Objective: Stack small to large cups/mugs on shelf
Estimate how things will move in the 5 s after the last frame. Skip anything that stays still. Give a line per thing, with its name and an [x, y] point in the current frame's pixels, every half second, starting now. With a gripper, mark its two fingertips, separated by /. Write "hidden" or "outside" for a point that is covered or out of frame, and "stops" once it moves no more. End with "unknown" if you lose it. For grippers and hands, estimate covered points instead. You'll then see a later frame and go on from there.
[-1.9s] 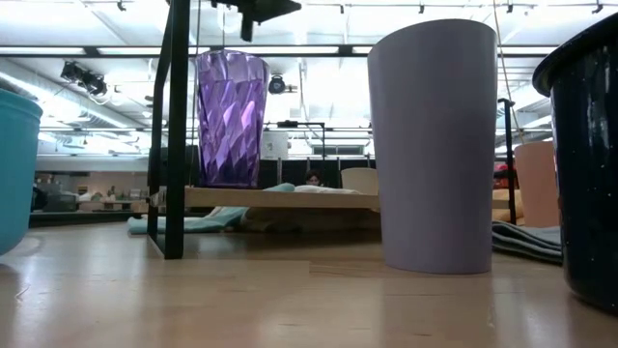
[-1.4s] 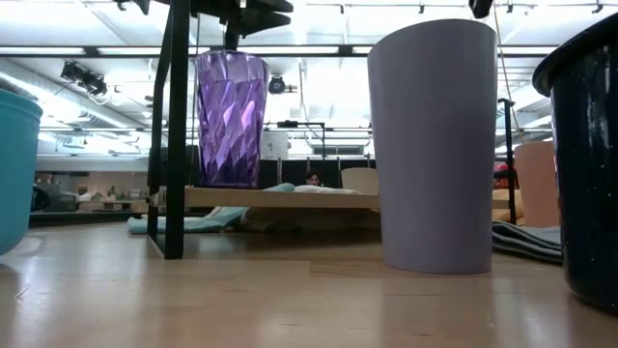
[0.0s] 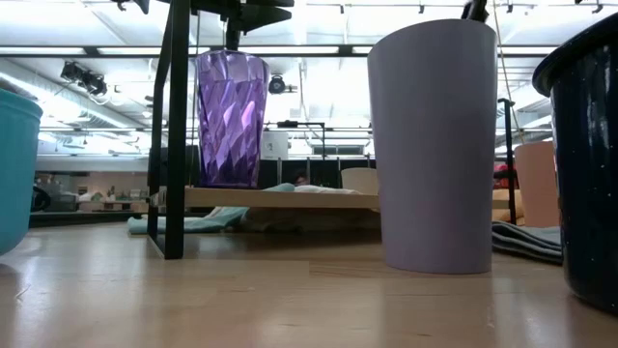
robot's left gripper: [291, 14]/[293, 3] [291, 14]/[293, 3] [290, 11]/[292, 0] outside outside outside outside outside outside stops
robot's right gripper: outside outside outside outside outside outside outside/[402, 4] [430, 38]/[416, 63] [418, 65]/[405, 88] [414, 68]/[401, 91] [417, 92]/[407, 109]

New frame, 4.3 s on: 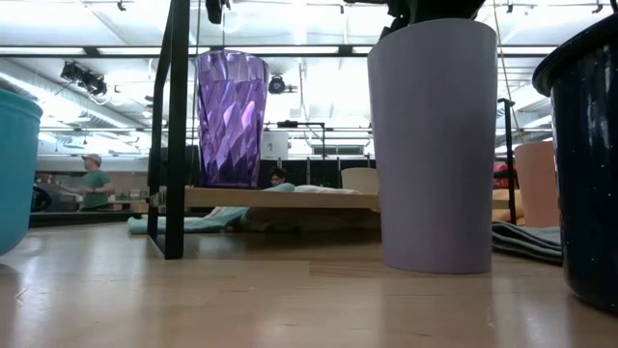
lavender plastic cup: [435, 145] [435, 145] [426, 131] [408, 105] [372, 69] [352, 68] [340, 89] [332, 108] [326, 123] [317, 129] [315, 134]
robot's right gripper: [415, 69]/[403, 92] [418, 86]/[406, 107] [406, 102]/[405, 103] [384, 72]/[384, 73] [369, 25]/[369, 25] [350, 70]/[350, 70] [331, 68]/[331, 68] [333, 101]/[333, 101] [324, 109]/[324, 110] [316, 113]/[316, 113] [316, 113]/[316, 113]

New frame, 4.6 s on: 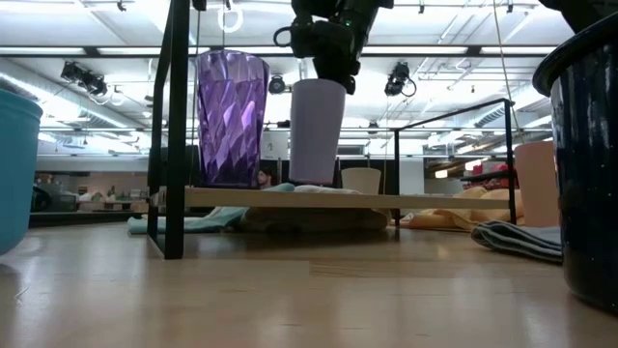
lavender plastic cup: [315, 130] [315, 134] [315, 138] [316, 141] stops
robot's right gripper: [316, 112]/[316, 112] [316, 113]/[316, 113] [318, 124]/[319, 124] [317, 124]/[317, 124] [316, 123]/[318, 126] [314, 121]/[315, 124] [309, 118]/[310, 121] [304, 116]/[306, 119] [303, 114]/[305, 118] [307, 115]/[310, 121] [304, 97]/[307, 104]

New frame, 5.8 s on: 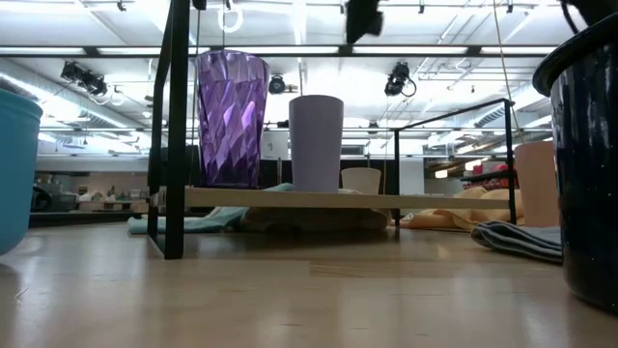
black enamel mug: [591, 164] [591, 164] [591, 164] [591, 164] [591, 164] [592, 164] [593, 164] [592, 162] [570, 134] [496, 51] [421, 99]
robot's right gripper: [351, 29]/[351, 40] outside outside outside outside outside/[616, 83] outside/[604, 100] outside [594, 134]/[590, 137] [472, 53]/[471, 56] [417, 93]/[417, 94]

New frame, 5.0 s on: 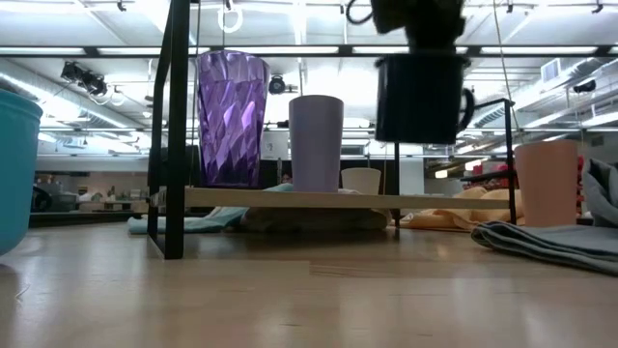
black enamel mug: [421, 99] [411, 127] [405, 127] [401, 132] [393, 151] [388, 162] [384, 164] stops
robot's right gripper: [417, 93]/[417, 94] [406, 116]/[407, 117] [401, 122]/[402, 123] [398, 127]/[398, 127] [390, 154]/[391, 155] [386, 154]/[386, 155] [382, 155]/[383, 155] [379, 153]/[382, 155] [379, 152]/[383, 156] [375, 130]/[379, 135] [364, 58]/[368, 66]

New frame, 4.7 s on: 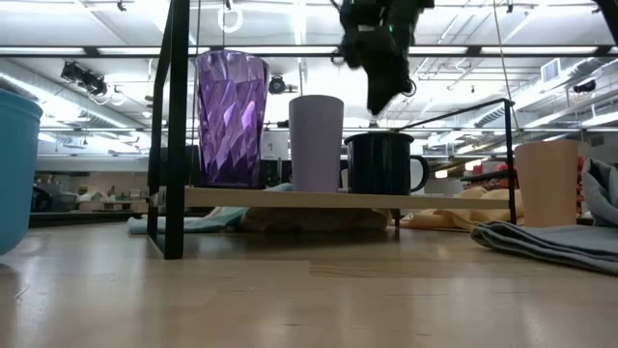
robot's right gripper: [368, 108]/[373, 113] [378, 27]/[380, 37] outside outside/[406, 1] [413, 0]/[417, 8] outside/[422, 7] outside outside stops

